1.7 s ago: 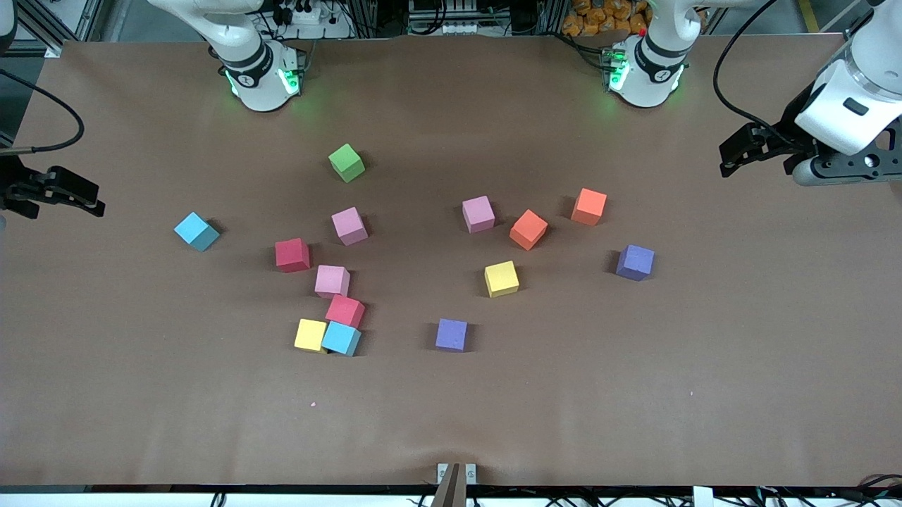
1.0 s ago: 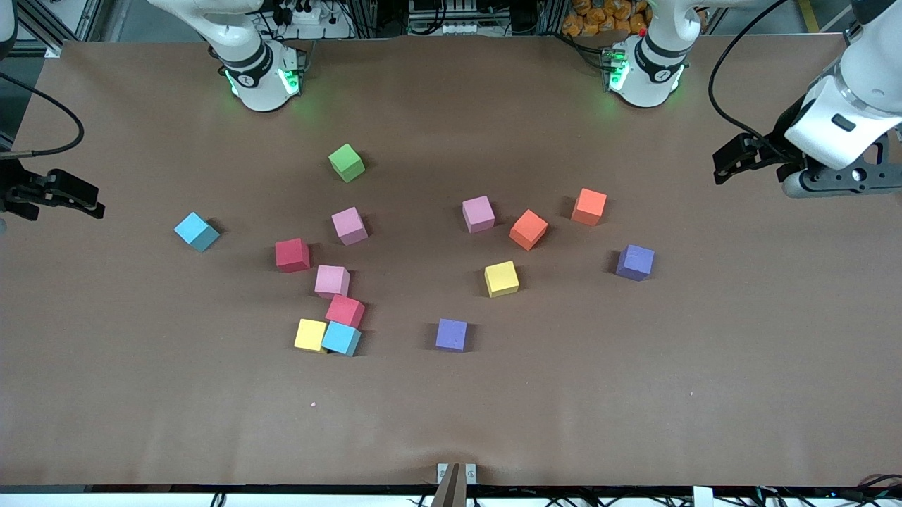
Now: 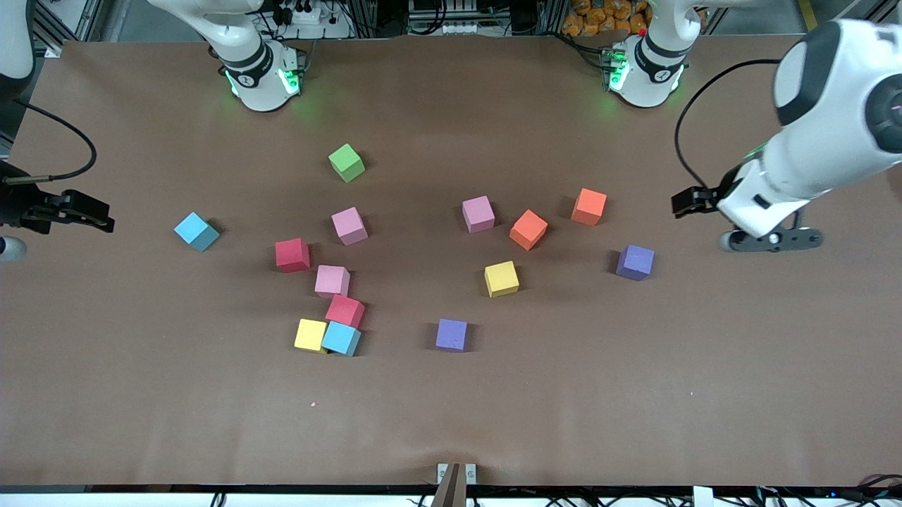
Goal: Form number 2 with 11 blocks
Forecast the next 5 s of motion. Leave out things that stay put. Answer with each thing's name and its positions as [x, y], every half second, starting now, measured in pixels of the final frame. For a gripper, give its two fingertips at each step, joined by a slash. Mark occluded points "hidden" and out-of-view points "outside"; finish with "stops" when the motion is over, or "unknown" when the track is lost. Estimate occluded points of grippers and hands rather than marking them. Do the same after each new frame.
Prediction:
purple block: [634, 262] [634, 262] [634, 262] hidden hidden hidden hidden [606, 252] hidden hidden hidden
robot's left gripper: [677, 216]/[727, 213] [646, 226]/[692, 228] [636, 239]/[677, 250] [620, 254]/[658, 266] [615, 257]/[651, 269] [616, 259]/[648, 268] [618, 264]/[640, 268] [599, 253]/[622, 254] [559, 238]/[582, 237] [489, 207]/[512, 206] [442, 184]/[463, 186]
robot's right gripper: [51, 228]/[110, 226] [51, 236]/[110, 234] [88, 270]/[143, 266] [166, 299]/[214, 290] [203, 297]/[247, 286] [306, 263]/[344, 250] [337, 233]/[372, 220] [338, 228]/[372, 215] [323, 235]/[357, 221] stops

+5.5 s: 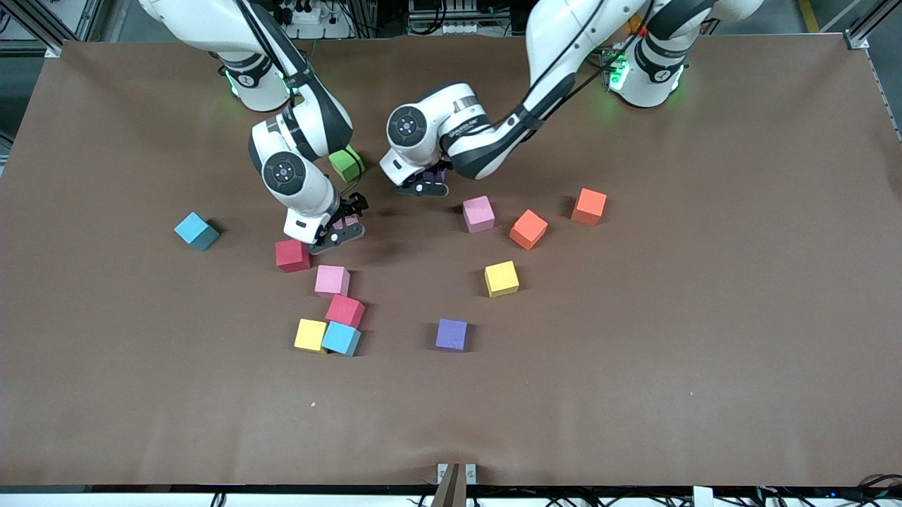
pink block: [347, 224] [346, 227] [333, 233] [319, 239] [303, 245] [297, 242] hidden hidden [385, 173] stops
robot's left gripper: [421, 166]/[440, 168] [414, 176]/[434, 177] [406, 175]/[430, 175] [396, 177]/[431, 177] [433, 217]/[469, 207] [462, 230]/[496, 217] [465, 221]/[498, 208] [464, 218]/[497, 206] [474, 220]/[494, 211] [484, 223]/[501, 209] [487, 226]/[501, 208]
robot's right gripper: [325, 227]/[358, 213] [328, 233]/[360, 219] [332, 225]/[352, 217] [306, 233]/[327, 224] [298, 245]/[317, 231] [289, 242]/[301, 222] [328, 228]/[336, 206] [368, 201]/[371, 179] [385, 180]/[386, 160] stops

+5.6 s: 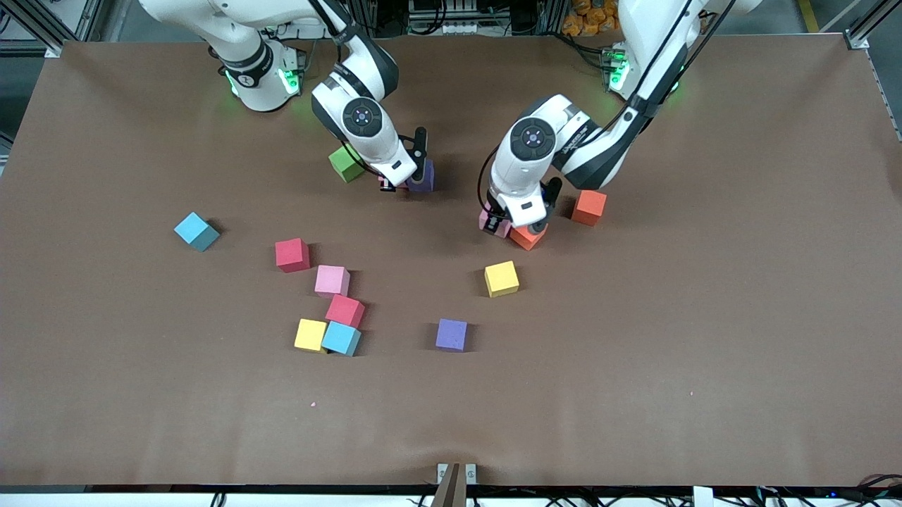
pink block: [495, 221] [503, 221] [507, 225] [506, 225] [490, 210] [468, 189] [457, 181] [448, 176] stops
robot's left gripper: [490, 228]/[498, 208] [501, 230]/[503, 208] [504, 238]/[505, 216] [503, 237]/[502, 216] [488, 223]/[487, 201] [464, 200]/[465, 179] [452, 190]/[452, 170] [443, 188]/[443, 168] stops
robot's right gripper: [393, 183]/[395, 163] [395, 182]/[396, 162] [392, 188]/[396, 156] [387, 187]/[392, 154] [373, 177]/[379, 142] [312, 219]/[326, 184] [282, 270]/[298, 235] [297, 300]/[308, 264] [314, 299]/[323, 263] [319, 297]/[328, 261] [323, 295]/[333, 260]

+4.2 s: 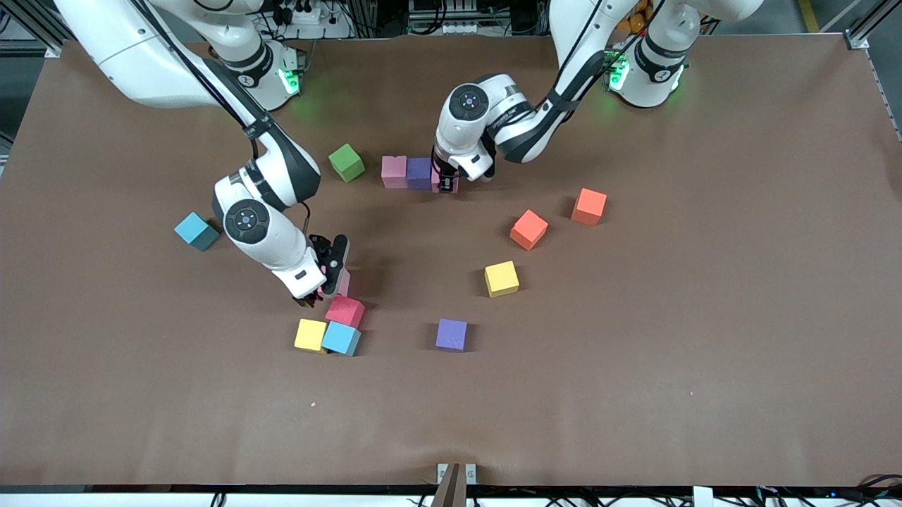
pink block: [333, 282] [333, 282] [332, 283] [330, 283] hidden [376, 234] [404, 216] hidden hidden hidden hidden
robot's left gripper: [441, 188]/[442, 169] [439, 189]/[440, 170] [438, 192]/[439, 160] [441, 188]/[442, 155] [481, 228]/[486, 193] [511, 272]/[526, 240] [518, 305]/[542, 278] [515, 308]/[543, 284] [503, 301]/[536, 283] [489, 296]/[522, 280] [484, 292]/[518, 279]
robot's right gripper: [318, 298]/[328, 262] [321, 296]/[330, 260] [326, 297]/[335, 262] [328, 292]/[334, 269] [315, 288]/[324, 266] [344, 251]/[360, 234] [397, 210]/[420, 202] [428, 202]/[450, 200] stops

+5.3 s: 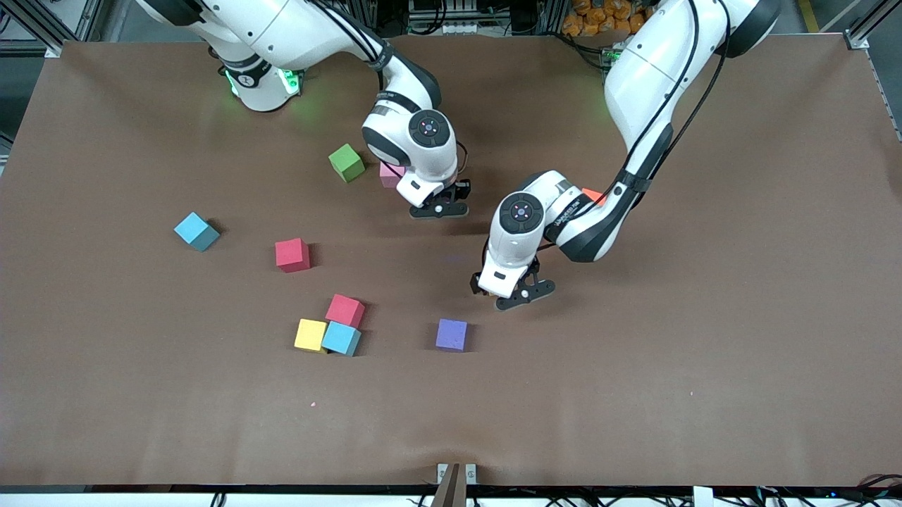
robot's left gripper: [485, 292]/[519, 279] [485, 290]/[515, 279] [487, 287]/[509, 280] [472, 277]/[494, 271] [449, 257]/[472, 252] [436, 235]/[458, 232] [433, 227]/[455, 225] [432, 226]/[454, 224] [432, 225]/[454, 223] [429, 222]/[454, 221] [421, 231]/[457, 228]
robot's right gripper: [431, 203]/[452, 202] [431, 203]/[452, 202] [424, 203]/[459, 201] [387, 208]/[426, 205] [311, 243]/[350, 230] [281, 284]/[318, 267] [276, 316]/[314, 307] [301, 309]/[338, 315] [314, 306]/[350, 314] [323, 306]/[359, 314] [325, 308]/[359, 315]

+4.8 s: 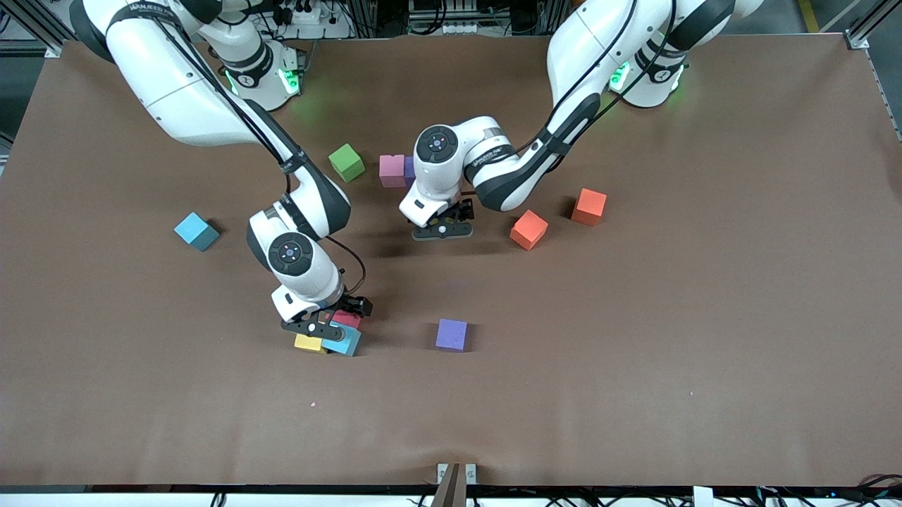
red block: [345, 313] [342, 315] [346, 309] hidden [390, 237] [391, 237] [403, 232] [409, 223] [409, 219] stops
robot's left gripper: [423, 225]/[458, 223] [432, 243]/[471, 237] [489, 255]/[523, 238] [517, 240]/[545, 218] [521, 241]/[543, 214] [522, 244]/[541, 215] [522, 244]/[541, 216] [522, 245]/[541, 216] [523, 265]/[540, 235] [534, 295]/[548, 261] [542, 326]/[547, 288]
robot's right gripper: [324, 307]/[360, 314] [330, 313]/[352, 318] [327, 313]/[348, 315] [367, 273]/[388, 264] [389, 244]/[399, 227] [392, 243]/[395, 225] [406, 238]/[407, 220] [410, 229]/[411, 211] [412, 226]/[412, 208] stops

